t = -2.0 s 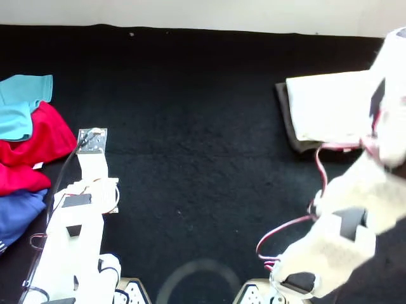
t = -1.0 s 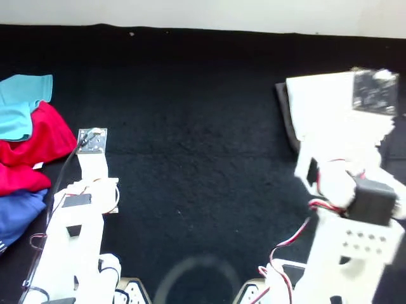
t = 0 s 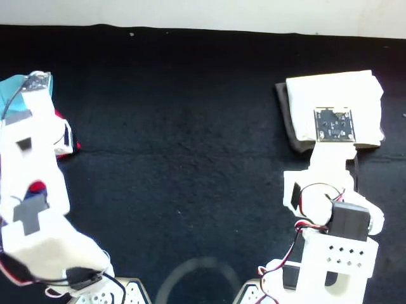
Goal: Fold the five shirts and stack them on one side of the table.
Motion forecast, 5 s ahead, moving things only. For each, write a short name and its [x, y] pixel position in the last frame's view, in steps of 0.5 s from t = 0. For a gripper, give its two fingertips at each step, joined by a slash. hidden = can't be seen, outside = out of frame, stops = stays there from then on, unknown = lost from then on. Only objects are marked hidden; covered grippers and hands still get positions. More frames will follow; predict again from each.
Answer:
red T-shirt: [30, 148] [31, 149] [33, 149] [35, 149] [107, 133] [180, 117] [174, 134] [163, 143] stops
left gripper: [63, 143]/[42, 146] [67, 138]/[51, 140] [71, 133]/[61, 134] [75, 127]/[70, 129] [142, 76]/[136, 75] [208, 24]/[202, 21] [147, 60]/[141, 58] [82, 113]/[77, 113] [65, 117]/[60, 117] [71, 115]/[66, 115] [76, 113]/[71, 114]
right gripper: [325, 150]/[332, 151] [325, 150]/[332, 151] [325, 150]/[332, 151] [325, 150]/[332, 151] [319, 156]/[325, 156] [312, 162]/[318, 162] [303, 161]/[309, 161] [254, 158]/[263, 155] [225, 153]/[243, 146] [234, 150]/[253, 144] [243, 148]/[264, 143]

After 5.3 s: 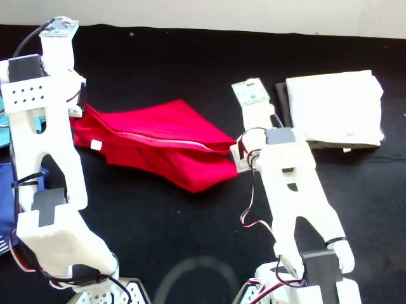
red T-shirt: [162, 143] [162, 143] [162, 143] [167, 142] [172, 141] [182, 138] [211, 129] [214, 142] [205, 164] [203, 170] [202, 171]
left gripper: [79, 112]/[74, 113] [84, 112]/[79, 113] [84, 112]/[79, 113] [91, 120]/[86, 121] [98, 128]/[93, 129] [104, 128]/[99, 128] [108, 93]/[102, 93] [116, 118]/[110, 118] [127, 175]/[121, 174] [135, 200]/[124, 196] [131, 196]/[117, 192]
right gripper: [248, 147]/[270, 143] [230, 160]/[251, 153] [218, 165]/[235, 156] [232, 156]/[245, 150] [247, 147]/[256, 144] [267, 130]/[273, 129] [309, 76]/[316, 76] [298, 77]/[305, 76] [263, 117]/[270, 115] [252, 154]/[258, 151] [252, 167]/[259, 165]

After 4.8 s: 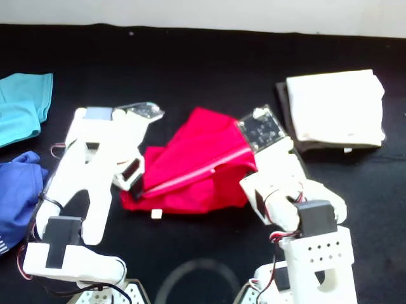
red T-shirt: [202, 171] [201, 171] [190, 172] [186, 175] [186, 175] [186, 175] [186, 174] [193, 169] [214, 141] [220, 98] [222, 89]
left gripper: [138, 199]/[119, 194] [121, 191]/[115, 189] [92, 191]/[86, 190] [98, 204]/[75, 198] [108, 220]/[86, 212] [110, 219]/[93, 214] [110, 213]/[98, 212] [114, 183]/[107, 182] [103, 111]/[96, 111] [82, 69]/[75, 69] [70, 64]/[62, 64]
right gripper: [252, 167]/[259, 165] [252, 167]/[259, 165] [254, 168]/[260, 165] [255, 167]/[261, 165] [255, 167]/[261, 165] [255, 167]/[261, 165] [255, 167]/[261, 165] [268, 148]/[274, 146] [295, 78]/[302, 76] [325, 9]/[334, 8] [356, 0]/[370, 0]

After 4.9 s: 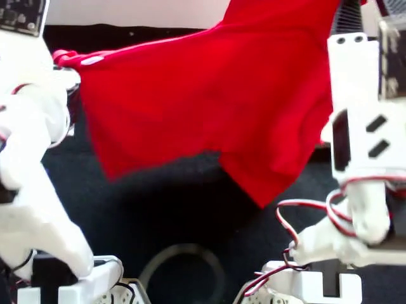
red T-shirt: [222, 89] [224, 91] [229, 99] [231, 130] [216, 141] [200, 146] [186, 134] [181, 135] [180, 135] [185, 147] [189, 158]
left gripper: [70, 64]/[62, 64] [69, 65]/[61, 65] [58, 77]/[50, 77] [39, 114]/[30, 114] [58, 114]/[51, 114] [76, 105]/[70, 105] [84, 80]/[79, 80] [82, 80]/[77, 80] [77, 90]/[72, 91] [83, 117]/[78, 118] [89, 145]/[84, 145]
right gripper: [355, 0]/[368, 0] [360, 0]/[379, 0] [363, 16]/[377, 11] [374, 85]/[393, 76] [332, 52]/[346, 46] [293, 20]/[301, 18] [268, 19]/[275, 17] [258, 34]/[264, 32] [256, 36]/[262, 34] [260, 56]/[266, 54] [264, 76]/[270, 75]

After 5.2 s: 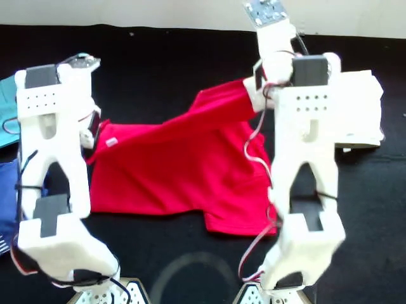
red T-shirt: [191, 163] [191, 172] [192, 177] [191, 178] [190, 180] [189, 181] [189, 181] [190, 180] [192, 175] [193, 173] [192, 171]
left gripper: [91, 156]/[86, 156] [96, 190]/[91, 189] [99, 203]/[93, 201] [98, 205]/[92, 204] [97, 208]/[91, 206] [103, 199]/[84, 195] [94, 178]/[76, 174] [103, 155]/[91, 153] [93, 145]/[86, 145] [109, 143]/[104, 143] [111, 141]/[106, 141]
right gripper: [266, 84]/[271, 83] [266, 166]/[271, 165] [270, 196]/[275, 195] [270, 202]/[277, 201] [271, 208]/[279, 206] [271, 210]/[288, 204] [262, 179]/[281, 173] [249, 155]/[259, 152] [257, 147]/[263, 145] [260, 139]/[266, 138] [262, 136]/[268, 135]

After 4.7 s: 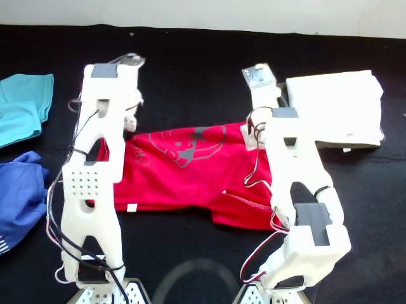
red T-shirt: [193, 172] [192, 169] [191, 167] [191, 167] [200, 161] stops
left gripper: [124, 143]/[119, 143] [102, 140]/[97, 140] [81, 136]/[75, 137] [101, 137]/[96, 138] [90, 139]/[85, 140] [82, 132]/[77, 133] [100, 156]/[95, 156] [117, 189]/[111, 188] [118, 185]/[113, 184] [119, 181]/[114, 181] [119, 181]/[114, 181]
right gripper: [258, 136]/[264, 135] [265, 136]/[270, 135] [271, 137]/[277, 136] [256, 132]/[261, 130] [275, 130]/[281, 128] [280, 111]/[285, 111] [279, 92]/[285, 91] [259, 91]/[265, 90] [252, 136]/[260, 134] [245, 181]/[255, 178] [240, 195]/[248, 192]

